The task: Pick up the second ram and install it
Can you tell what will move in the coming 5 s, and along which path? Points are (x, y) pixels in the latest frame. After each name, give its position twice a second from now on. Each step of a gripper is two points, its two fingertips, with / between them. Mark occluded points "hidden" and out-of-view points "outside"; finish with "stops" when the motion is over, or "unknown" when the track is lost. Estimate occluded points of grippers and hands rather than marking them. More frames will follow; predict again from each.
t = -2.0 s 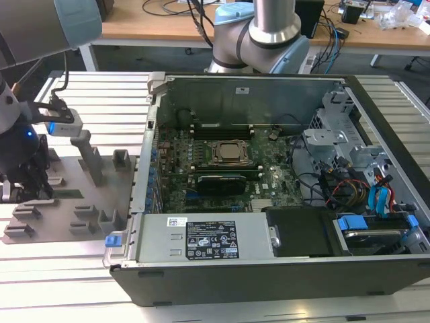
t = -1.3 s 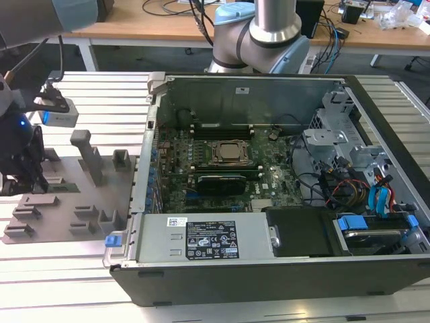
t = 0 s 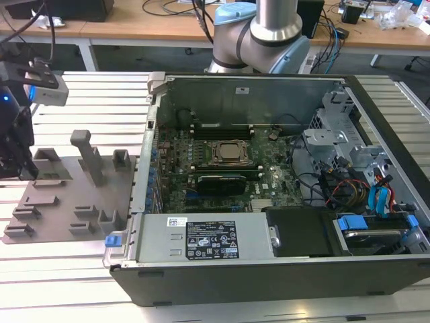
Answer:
green RAM stick: (27, 175) (22, 169) (17, 163) (12, 158) (6, 152) (5, 147) (6, 144) (7, 141) (8, 137) (29, 137) (50, 137)
robot gripper: (28, 179)/(30, 176) (23, 173)/(25, 170) (19, 167)/(20, 164) (14, 162)/(15, 158) (9, 156)/(10, 152) (7, 151)/(9, 148) (9, 148)/(10, 145) (10, 145)/(11, 141) (11, 141)/(13, 138) (33, 141)/(34, 137) (54, 141)/(56, 137)

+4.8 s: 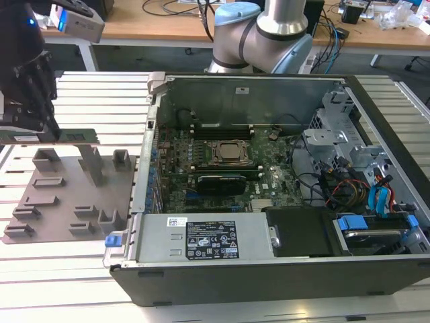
green RAM stick: (44, 137) (64, 136) (86, 136) (99, 136) (116, 136) (133, 136) (150, 135) (168, 135) (188, 135) (196, 135) (217, 133)
robot gripper: (48, 141)/(50, 137) (68, 140)/(69, 137) (90, 140)/(91, 137) (104, 140)/(105, 137) (120, 140)/(121, 136) (137, 139)/(137, 136) (154, 139)/(155, 135) (172, 139)/(173, 135) (194, 139)/(194, 135) (203, 139)/(203, 135) (223, 137)/(223, 134)

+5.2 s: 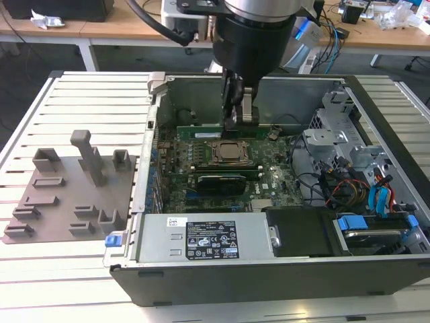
green RAM stick: (224, 133) (230, 129) (239, 127) (248, 126) (254, 126) (261, 126) (271, 127) (276, 127) (279, 127) (278, 127) (274, 127)
robot gripper: (230, 137)/(230, 133) (237, 133)/(237, 129) (245, 130)/(244, 127) (254, 130)/(253, 126) (261, 129)/(260, 126) (267, 130)/(267, 127) (277, 131)/(276, 127) (283, 131)/(282, 127) (285, 131)/(284, 127) (284, 130)/(283, 127) (280, 130)/(280, 127)

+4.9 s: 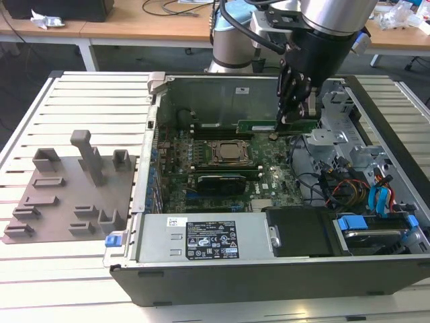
green RAM stick: (277, 127) (264, 129) (255, 132) (254, 136) (253, 141) (253, 143) (252, 146) (252, 148) (251, 152) (251, 155) (250, 159)
robot gripper: (283, 130)/(282, 127) (270, 132)/(269, 129) (261, 136)/(261, 132) (260, 140)/(259, 136) (259, 143)/(258, 140) (258, 146)/(258, 142) (258, 148)/(257, 145) (257, 151)/(256, 148) (256, 154)/(255, 151) (255, 157)/(255, 154) (254, 161)/(254, 158)

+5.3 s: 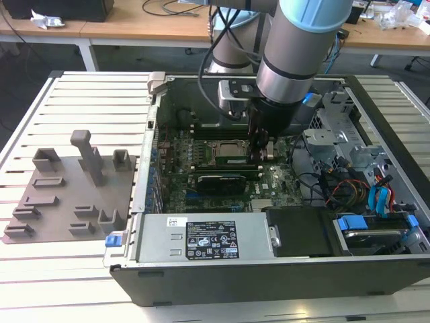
green RAM stick: (249, 161) (244, 161) (239, 162) (234, 163) (230, 163) stops
robot gripper: (254, 163)/(253, 160) (248, 163)/(248, 161) (243, 164)/(242, 161) (237, 165)/(237, 162) (233, 165)/(233, 162) stops

